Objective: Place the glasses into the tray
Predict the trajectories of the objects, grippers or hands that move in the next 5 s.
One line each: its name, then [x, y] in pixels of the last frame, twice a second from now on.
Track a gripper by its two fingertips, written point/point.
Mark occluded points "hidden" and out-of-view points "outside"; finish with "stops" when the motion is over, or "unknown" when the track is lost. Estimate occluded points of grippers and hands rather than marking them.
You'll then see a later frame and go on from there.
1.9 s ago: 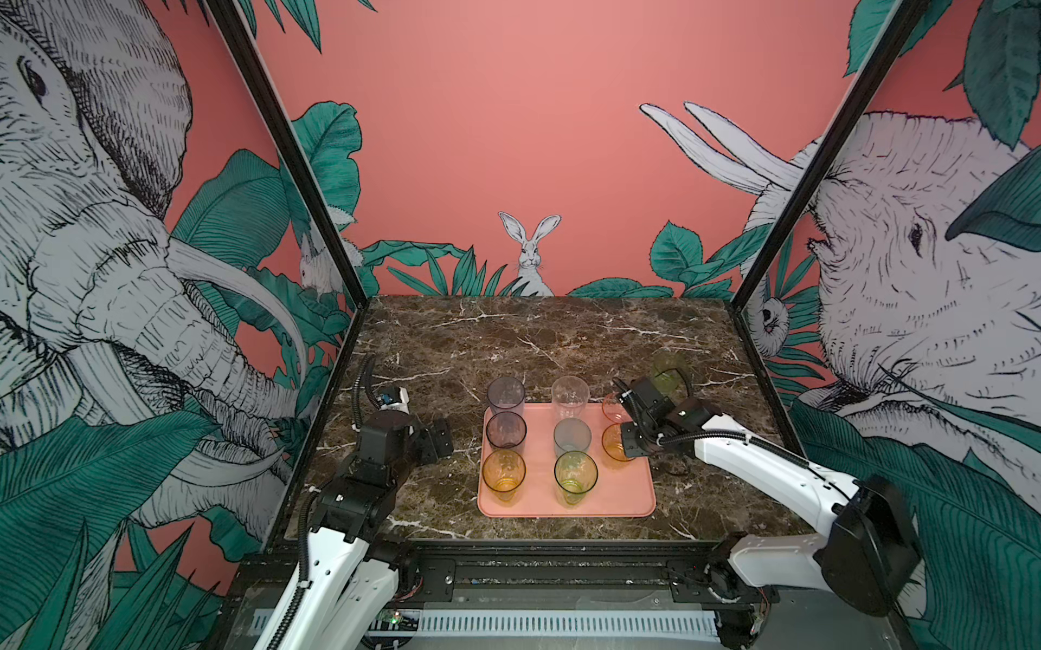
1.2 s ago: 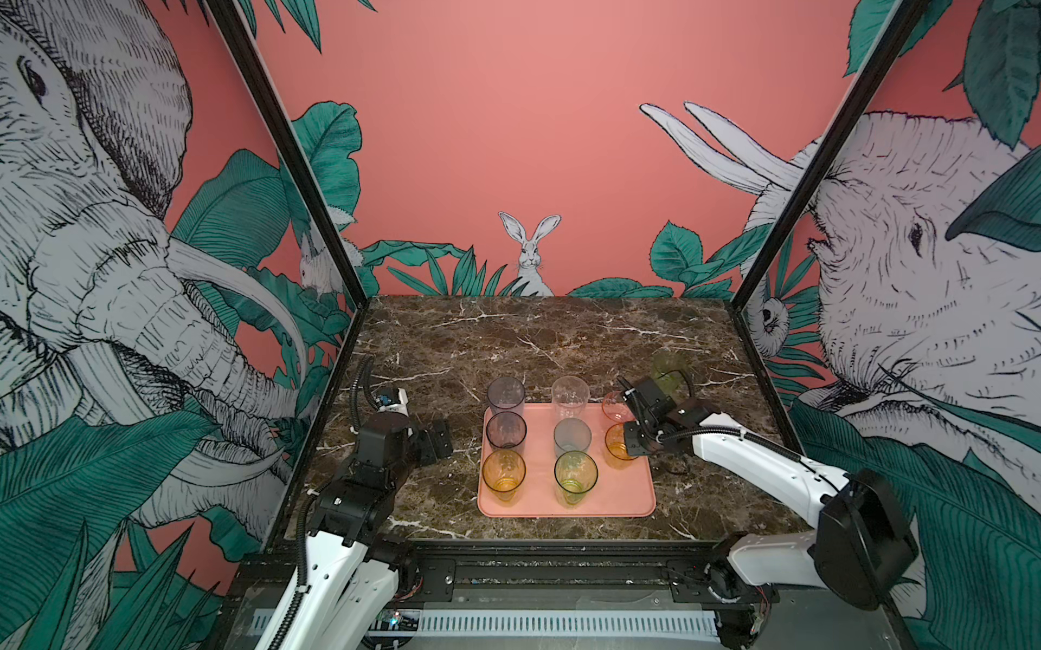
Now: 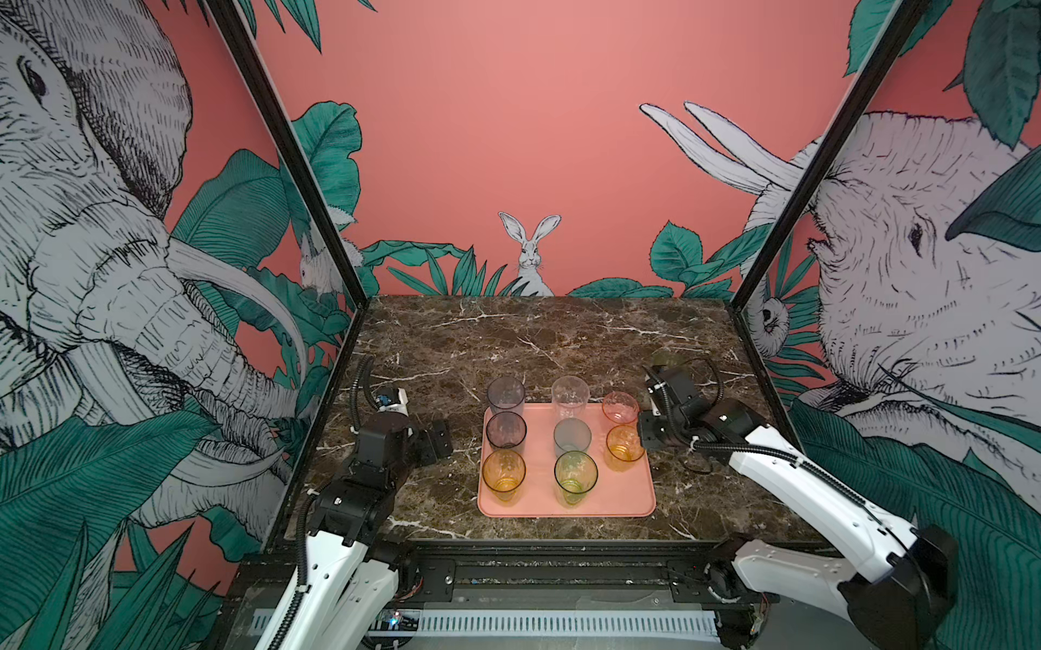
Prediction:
robot's left gripper: [404, 434]/[447, 423] [399, 432]/[443, 420] [390, 420]/[435, 406] [383, 413]/[429, 399] stops
robot's right gripper: [639, 427]/[657, 427] [656, 400]/[684, 399] [669, 365]/[701, 369] [675, 348]/[705, 356] [675, 354]/[703, 363] [673, 360]/[700, 370] [669, 366]/[695, 376] [668, 367]/[692, 377] [669, 371]/[687, 379] [673, 373]/[681, 376] [676, 376]/[679, 377]

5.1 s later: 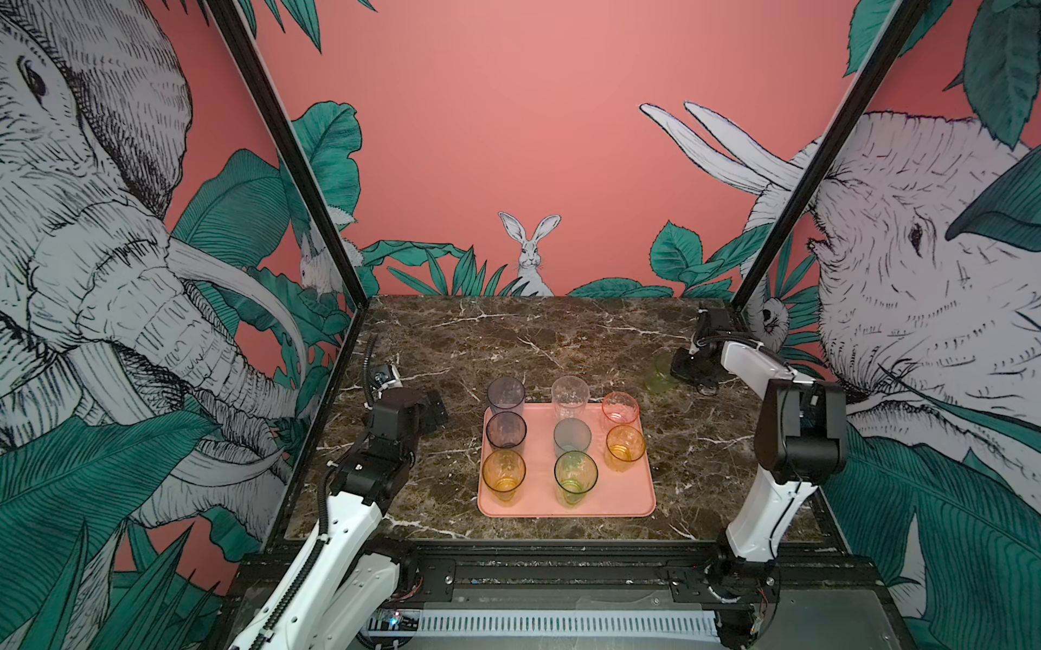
short green glass: [662, 377] [668, 370] [676, 365] [686, 373] [693, 391] [698, 410] [699, 435] [687, 463] [673, 474] [655, 475] [640, 477]
robot's left gripper: [389, 407]/[433, 392] [386, 408]/[430, 393] [394, 412]/[438, 398] [404, 420]/[447, 409] [402, 423]/[446, 412] [401, 426]/[444, 414] [404, 427]/[447, 415] [408, 428]/[450, 416] stops
robot's right gripper: [676, 376]/[678, 377] [682, 369]/[685, 371] [693, 365]/[696, 366] [702, 376]/[705, 378] [710, 389]/[714, 390] [713, 411]/[716, 412] [716, 438]/[720, 439] [703, 468]/[706, 469] [694, 475]/[697, 475] [664, 477]/[667, 477] [650, 475]/[653, 475]

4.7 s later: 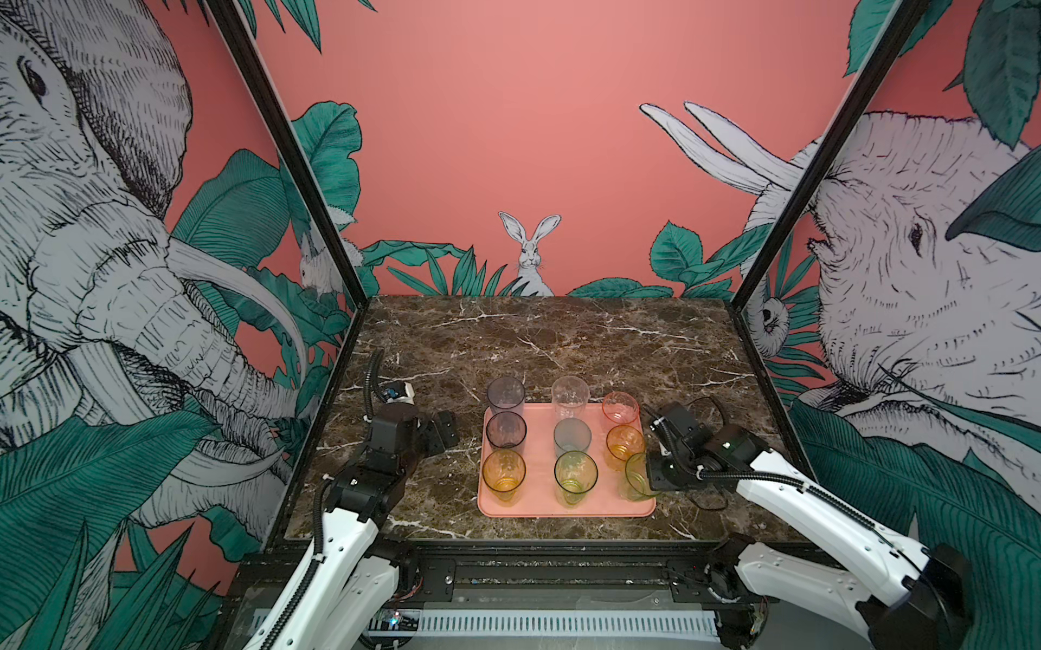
robot's left gripper: [412, 428]/[453, 416] [412, 430]/[453, 417] [412, 433]/[453, 420] [411, 434]/[452, 421] [408, 436]/[450, 422] [395, 421]/[439, 408] [381, 391]/[428, 381] [372, 367]/[419, 361] [367, 388]/[410, 380] [384, 390]/[425, 386] [392, 393]/[433, 390]
robot's right gripper: [655, 477]/[658, 477] [646, 477]/[650, 476] [646, 482]/[649, 482] [642, 483]/[649, 483] [636, 472]/[657, 472] [638, 435]/[668, 432] [648, 376]/[696, 369] [678, 356]/[725, 356] [687, 372]/[731, 377] [685, 381]/[727, 384] [672, 388]/[713, 389]

